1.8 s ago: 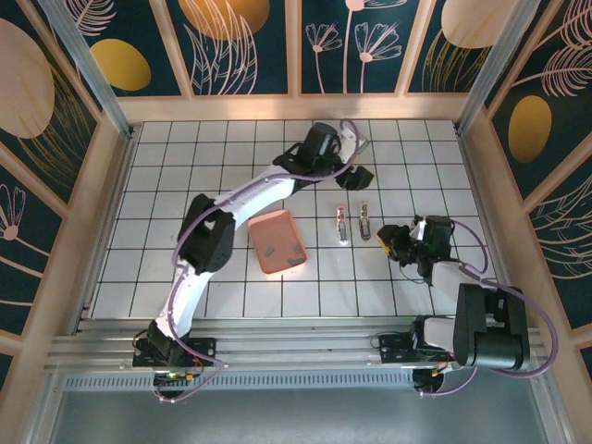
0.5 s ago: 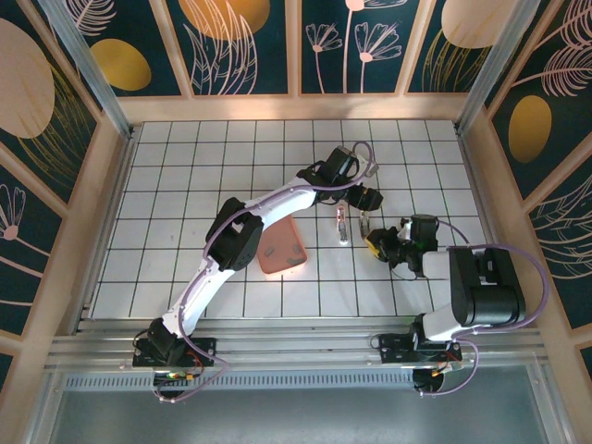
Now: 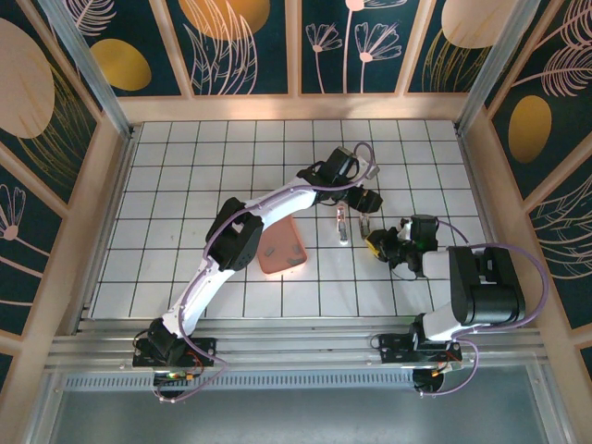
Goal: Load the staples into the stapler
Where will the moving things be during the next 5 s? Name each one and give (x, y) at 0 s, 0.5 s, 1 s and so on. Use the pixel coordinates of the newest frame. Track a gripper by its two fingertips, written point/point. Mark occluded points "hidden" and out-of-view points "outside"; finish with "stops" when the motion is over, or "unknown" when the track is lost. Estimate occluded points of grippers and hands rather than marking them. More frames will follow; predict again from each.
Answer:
robot's left gripper: (366, 196)/(379, 204) (368, 201)/(380, 209) (372, 207)/(383, 216) (370, 217)/(380, 227) (365, 205)/(379, 217) (332, 188)/(350, 195) (329, 188)/(348, 194) (329, 188)/(347, 194) (328, 186)/(347, 192) (328, 185)/(347, 192) (326, 193)/(343, 198)
robot's right gripper: (366, 239)/(368, 243) (366, 239)/(368, 243) (366, 239)/(368, 243) (366, 239)/(368, 243) (373, 229)/(378, 236) (373, 218)/(378, 226) (372, 235)/(377, 241) (377, 212)/(384, 220) (373, 230)/(379, 236) (377, 216)/(385, 224) (381, 200)/(391, 208)

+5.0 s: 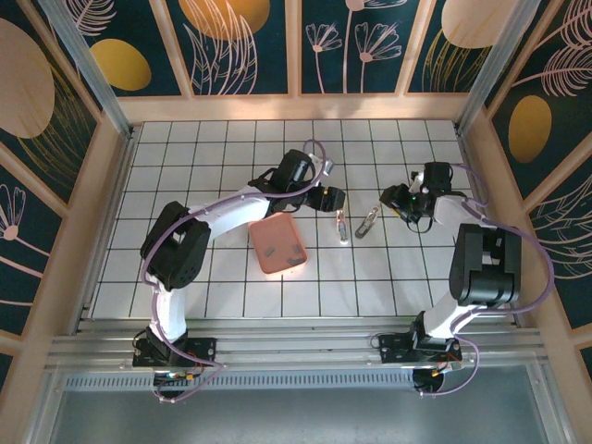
beige stapler: (367, 222) (367, 222) (366, 223) (366, 226) (365, 228) (365, 228) (365, 228) (365, 228) (365, 228) (371, 229) (388, 229)
robot's right gripper: (381, 200)/(391, 208) (374, 196)/(380, 202) (368, 200)/(373, 204) (362, 209)/(367, 212) (360, 218)/(364, 220) (360, 220)/(364, 222) (361, 214)/(370, 218) (362, 222)/(375, 229) (357, 222)/(370, 229) (362, 226)/(369, 228) (387, 226)/(394, 227)

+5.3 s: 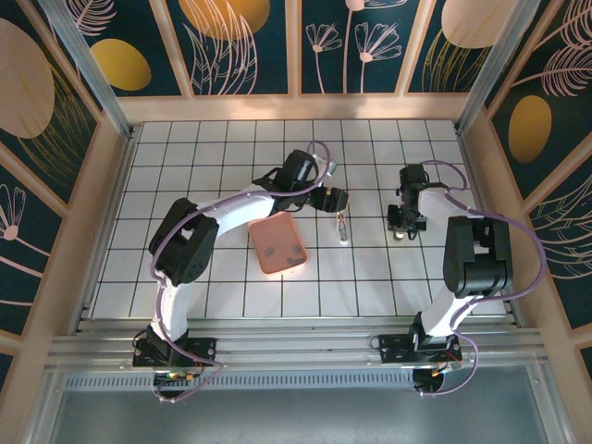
robot's left gripper: (328, 194)/(346, 199) (332, 198)/(349, 203) (337, 203)/(352, 209) (339, 204)/(353, 209) (341, 209)/(354, 214) (344, 210)/(355, 216) (343, 222)/(354, 227) (339, 224)/(351, 229) (327, 203)/(342, 207) (322, 201)/(337, 204) (321, 200)/(337, 203)
robot's right gripper: (394, 228)/(401, 228) (391, 212)/(404, 214) (355, 238)/(362, 243) (345, 241)/(350, 246) (345, 242)/(349, 246) (345, 242)/(348, 245) (345, 242)/(348, 245) (348, 240)/(354, 245) (351, 229)/(359, 236) (346, 230)/(354, 237) (346, 234)/(352, 238)

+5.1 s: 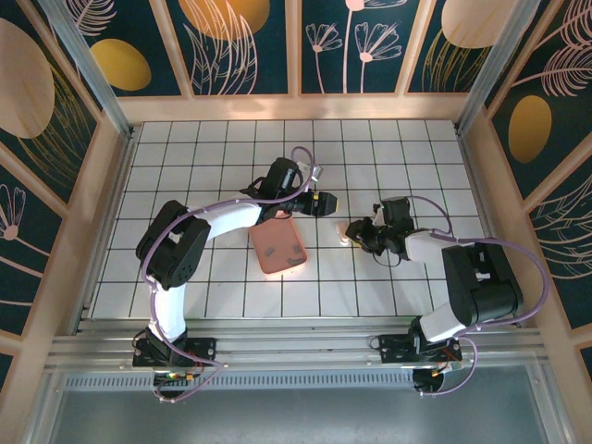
pink stapler: (343, 233) (343, 233) (343, 233) (346, 231) (359, 230) (376, 234) stops
robot's left gripper: (320, 201)/(337, 204) (317, 198)/(335, 201) (292, 189)/(312, 190) (285, 190)/(306, 190) (285, 190)/(306, 191) (283, 188)/(304, 189) (225, 170)/(256, 167) (160, 207)/(194, 197) (160, 214)/(194, 207) (148, 209)/(181, 200) (149, 209)/(182, 199)
robot's right gripper: (347, 235)/(352, 239) (351, 231)/(360, 238) (341, 224)/(355, 226) (342, 231)/(348, 232) (369, 223)/(375, 224) (374, 234)/(381, 235) (391, 199)/(421, 208) (424, 212)/(453, 224) (416, 209)/(445, 216) (398, 205)/(428, 208) (398, 197)/(428, 201)

